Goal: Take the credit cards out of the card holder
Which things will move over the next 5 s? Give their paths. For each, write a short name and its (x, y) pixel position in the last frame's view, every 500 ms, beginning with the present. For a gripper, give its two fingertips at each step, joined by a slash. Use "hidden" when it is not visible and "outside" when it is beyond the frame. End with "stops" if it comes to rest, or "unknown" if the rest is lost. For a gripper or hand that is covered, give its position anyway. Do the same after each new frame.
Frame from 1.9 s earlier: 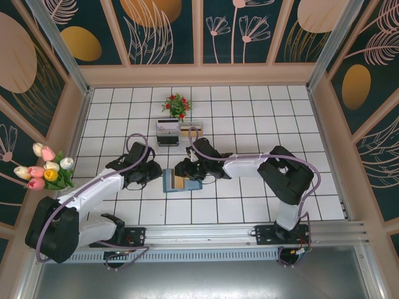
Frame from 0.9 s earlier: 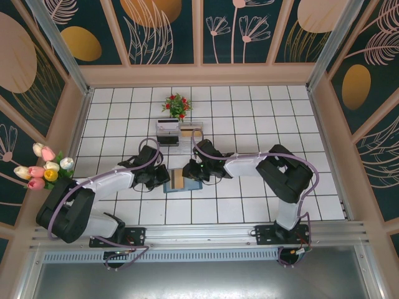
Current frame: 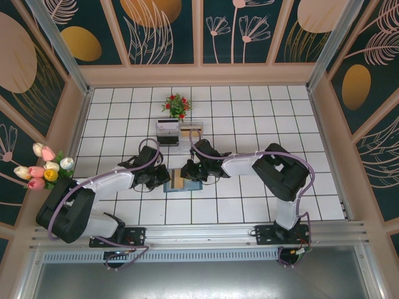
gold card with black stripe: (177, 179) (179, 179) (181, 179) (182, 179) (187, 175) (192, 158) (197, 139) (194, 130) (191, 125) (189, 124) (187, 123)
robot's left gripper: (167, 179)/(168, 179) (167, 179)/(168, 179) (168, 176)/(169, 176) (171, 178)/(172, 178) (171, 178)/(171, 178) (175, 154)/(182, 151) (184, 139)/(192, 132) (192, 124)/(193, 123) (188, 117)/(188, 117) (181, 114)/(182, 114) (182, 115)/(182, 115)
robot's right gripper: (181, 176)/(183, 177) (184, 177)/(185, 177) (186, 177)/(187, 177) (187, 177)/(187, 177) (192, 174)/(192, 174) (198, 154)/(198, 154) (203, 134)/(204, 134) (201, 128)/(201, 128) (198, 129)/(198, 132) (197, 129)/(197, 133) (189, 126)/(189, 129)

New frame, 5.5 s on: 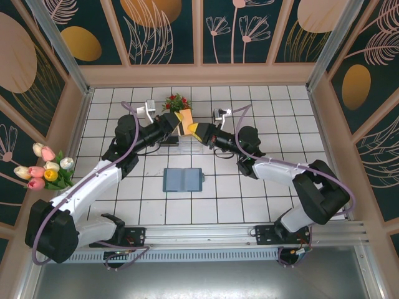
gold card with black stripe: (185, 122) (192, 120) (198, 118) (192, 121) (191, 127) stops
robot's left gripper: (180, 119)/(182, 116) (152, 140)/(166, 127) (145, 160)/(161, 147) (147, 163)/(162, 151) (148, 165)/(164, 153) (148, 165)/(164, 153) (149, 165)/(165, 154) (149, 165)/(165, 154) (149, 166)/(165, 156) (159, 176)/(173, 170) (166, 178)/(173, 175)
robot's right gripper: (190, 127)/(190, 127) (203, 124)/(204, 124) (202, 121)/(203, 121) (198, 123)/(198, 122) (198, 128)/(198, 128) (196, 129)/(196, 128) (196, 131)/(196, 130) (196, 132)/(196, 128) (198, 126)/(199, 121) (197, 154)/(203, 151) (190, 176)/(195, 176)

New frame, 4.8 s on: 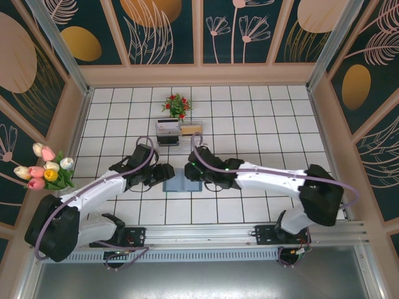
robot's left gripper: (163, 178)/(173, 174) (168, 180)/(172, 178) (168, 182)/(172, 180) (168, 181)/(172, 180) (165, 181)/(171, 178) (161, 181)/(166, 179) (161, 186)/(166, 184) (170, 184)/(172, 183) (175, 181)/(176, 181) (175, 176)/(177, 175) (157, 154)/(173, 150)
robot's right gripper: (188, 169)/(194, 169) (192, 178)/(198, 180) (195, 180)/(201, 181) (185, 176)/(187, 176) (191, 176)/(192, 176) (194, 178)/(195, 178) (195, 180)/(196, 180) (196, 180)/(196, 180) (195, 180)/(196, 180) (193, 174)/(196, 174) (206, 145)/(218, 147)

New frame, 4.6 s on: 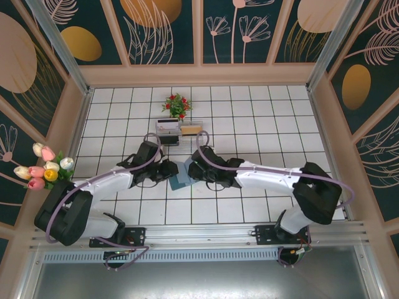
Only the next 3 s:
robot's left gripper: (175, 173)/(178, 171) (149, 149)/(169, 143) (105, 143)/(128, 133) (95, 153)/(117, 144) (99, 145)/(122, 140) (106, 138)/(128, 135) (108, 136)/(130, 134)
robot's right gripper: (192, 170)/(198, 171) (213, 136)/(229, 139) (261, 119)/(285, 125) (277, 141)/(299, 149) (270, 138)/(292, 141) (267, 137)/(288, 139) (268, 135)/(289, 137)

